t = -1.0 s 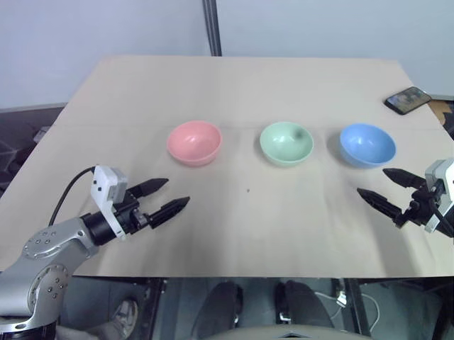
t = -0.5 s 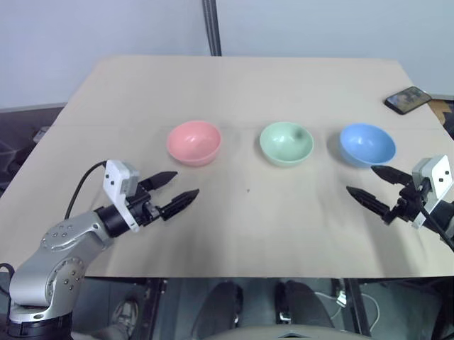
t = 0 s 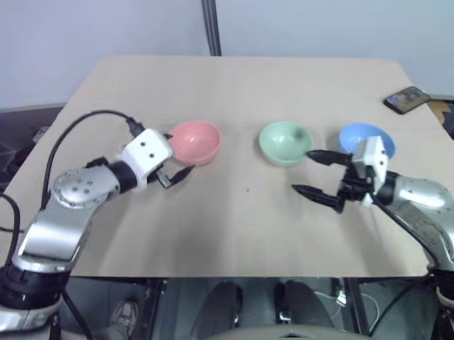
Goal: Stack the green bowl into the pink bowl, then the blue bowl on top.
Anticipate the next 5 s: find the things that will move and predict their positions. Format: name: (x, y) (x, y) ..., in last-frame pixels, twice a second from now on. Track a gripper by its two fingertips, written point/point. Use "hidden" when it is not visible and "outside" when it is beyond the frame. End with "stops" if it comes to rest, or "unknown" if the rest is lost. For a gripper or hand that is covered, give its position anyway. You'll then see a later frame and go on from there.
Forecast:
pink bowl: (194, 143) (199, 146) (230, 164) (269, 184) (265, 186) (266, 187) (266, 187) (267, 187) (268, 186) (270, 187) (272, 187)
green bowl: (287, 144) (289, 144) (287, 144) (284, 142) (279, 142) (286, 140) (286, 141) (278, 163) (269, 179) (271, 183) (273, 183)
blue bowl: (367, 145) (370, 145) (369, 145) (364, 143) (358, 142) (359, 142) (362, 142) (363, 143) (364, 143) (342, 141) (304, 156)
left gripper: (173, 135)/(195, 166) (193, 160)/(201, 177) (231, 185)/(233, 193) (259, 198)/(255, 217) (226, 168)/(236, 203) (193, 176)/(205, 210) (188, 172)/(202, 205) (194, 165)/(207, 199) (202, 164)/(215, 198) (202, 166)/(216, 198) (203, 168)/(217, 200)
right gripper: (306, 153)/(291, 186) (296, 152)/(283, 185) (318, 154)/(299, 184) (330, 156)/(308, 184) (316, 137)/(302, 168) (295, 153)/(293, 164) (293, 167)/(291, 174) (304, 170)/(300, 180) (342, 136)/(331, 151) (335, 155)/(321, 164) (319, 161)/(299, 180)

